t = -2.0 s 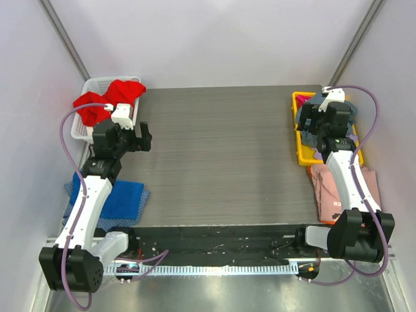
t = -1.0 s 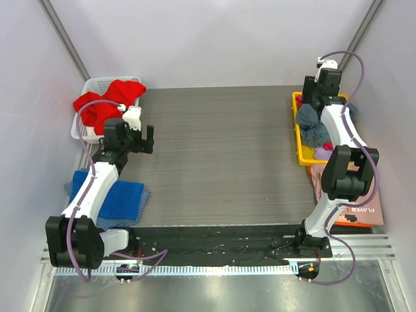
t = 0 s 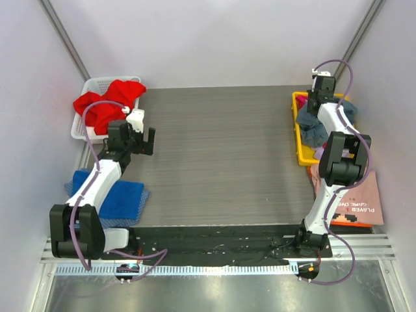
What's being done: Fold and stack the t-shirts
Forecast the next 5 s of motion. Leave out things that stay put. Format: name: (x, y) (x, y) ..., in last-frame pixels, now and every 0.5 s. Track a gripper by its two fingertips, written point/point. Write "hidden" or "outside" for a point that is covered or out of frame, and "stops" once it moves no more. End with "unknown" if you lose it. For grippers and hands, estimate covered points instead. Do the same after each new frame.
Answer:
slate blue t-shirt: (323, 121) (310, 112) (262, 95) (246, 152) (243, 156) stops
robot's left gripper: (130, 139)/(152, 143) (128, 138)/(150, 142) (125, 137)/(148, 141) (124, 136)/(147, 140) (160, 144)/(180, 154) (178, 147)/(195, 159) (196, 145)/(211, 158) (209, 146)/(222, 159) (203, 151)/(215, 164) (201, 150)/(210, 160) (201, 153)/(207, 160)
robot's right gripper: (315, 110)/(315, 110) (316, 74)/(316, 74) (285, 46)/(285, 46) (245, 128)/(260, 121) (255, 154)/(270, 145) (268, 172)/(279, 164) (269, 169)/(279, 162) (269, 170)/(278, 164) (270, 172)/(278, 166) stops

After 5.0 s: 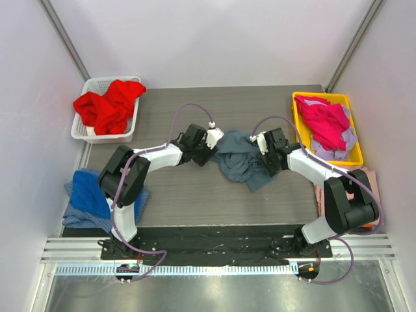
slate blue t-shirt: (242, 157) (242, 157) (242, 157) (242, 157) (242, 157) (242, 157) (239, 156) (235, 155) (219, 139) (210, 108) (220, 101)
robot's left gripper: (201, 153)/(208, 160) (205, 157)/(205, 157) (204, 152)/(204, 152) (201, 154)/(201, 154) (200, 154)/(201, 154) (199, 153)/(199, 153) (199, 153)/(199, 153) (196, 152)/(196, 152) (171, 96)/(171, 96) (145, 61)/(146, 61) (127, 65)/(128, 66)
robot's right gripper: (270, 172)/(277, 167) (272, 171)/(276, 168) (273, 169)/(278, 165) (274, 171)/(279, 168) (259, 180)/(266, 174) (251, 188)/(259, 179) (249, 193)/(258, 183) (259, 183)/(259, 183) (292, 122)/(292, 122) (315, 74)/(315, 74) (345, 48)/(345, 48)

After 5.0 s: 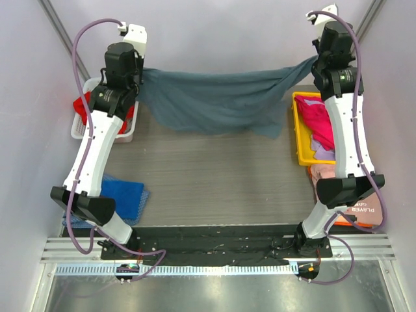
slate blue t-shirt: (219, 101) (225, 109) (228, 129) (224, 149) (226, 145) (227, 142) (226, 148) (226, 145) stops
robot's left gripper: (128, 66)/(128, 66) (122, 72)/(123, 72) (110, 80)/(110, 80) (144, 78)/(144, 78) (152, 71)/(152, 71) (111, 63)/(111, 64) (131, 69)/(131, 69) (162, 98)/(171, 104) (172, 100)/(190, 115) (185, 119)/(202, 135) (166, 111)/(185, 124)
robot's right gripper: (344, 50)/(344, 50) (356, 51)/(356, 51) (380, 59)/(380, 59) (330, 75)/(330, 75) (318, 72)/(318, 72) (358, 65)/(358, 65) (344, 67)/(344, 67) (293, 100)/(305, 95) (293, 106)/(311, 99) (266, 163)/(277, 153) (261, 179)/(271, 169)

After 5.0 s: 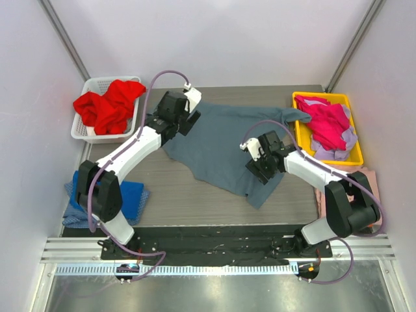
slate blue t-shirt: (227, 144) (223, 143) (214, 141) (206, 140) stops
robot's left gripper: (165, 110)/(184, 123) (156, 102)/(176, 114) (141, 98)/(162, 109) (130, 96)/(152, 105) (123, 98)/(146, 107) (148, 141)/(164, 154) (167, 180)/(176, 196) (165, 186)/(173, 202) (168, 188)/(176, 203) (171, 193)/(174, 198) (172, 193)/(172, 193)
robot's right gripper: (260, 180)/(270, 170) (248, 186)/(255, 174) (214, 187)/(219, 175) (187, 185)/(191, 172) (181, 175)/(186, 162) (234, 146)/(245, 133) (265, 151)/(277, 142) (266, 151)/(279, 143) (267, 154)/(280, 146) (267, 156)/(280, 148) (272, 158)/(285, 150)

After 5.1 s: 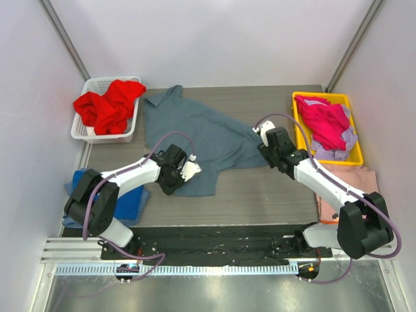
slate blue t-shirt: (203, 140) (202, 139) (201, 139) (200, 138) (200, 138) (200, 138) (200, 138) (201, 135) (218, 137) (230, 114) (214, 114)
robot's left gripper: (171, 192)/(171, 192) (150, 170)/(150, 170) (143, 163)/(143, 163) (143, 162)/(144, 163) (143, 162)/(143, 163) (143, 162)/(143, 162) (143, 161)/(143, 161) (149, 153)/(149, 154) (144, 128)/(144, 128) (123, 69)/(123, 69) (90, 84)/(91, 84)
robot's right gripper: (275, 157)/(288, 149) (283, 156)/(296, 149) (281, 172)/(292, 164) (277, 182)/(287, 173) (275, 183)/(285, 175) (274, 178)/(284, 171) (276, 177)/(276, 177) (288, 166)/(288, 166) (305, 126)/(305, 126) (320, 65)/(320, 65) (346, 78)/(346, 78)

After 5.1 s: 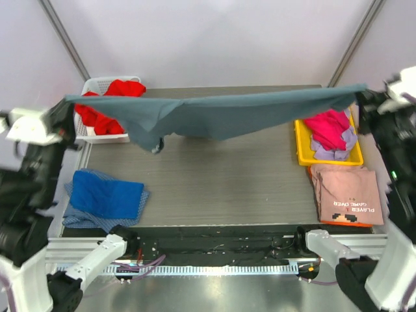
slate blue t-shirt: (211, 114) (213, 134) (220, 115) (217, 64) (211, 132) (217, 142) (216, 150) (216, 155) (216, 158) (217, 160) (218, 162)
robot's left gripper: (74, 95)/(74, 95) (75, 63)/(76, 63) (107, 25)/(107, 25) (70, 31)/(71, 31) (138, 137)/(138, 137) (151, 159)/(151, 159) (149, 190)/(149, 191) (146, 202)/(146, 203) (141, 203)/(145, 212) (142, 173)/(151, 185) (151, 118)/(165, 126)
robot's right gripper: (359, 87)/(359, 87) (354, 68)/(354, 68) (330, 55)/(330, 55) (352, 43)/(352, 43) (304, 137)/(304, 137) (295, 165)/(295, 165) (296, 176)/(296, 176) (296, 183)/(296, 183) (297, 192)/(304, 186) (293, 185)/(310, 170) (280, 145)/(299, 135)

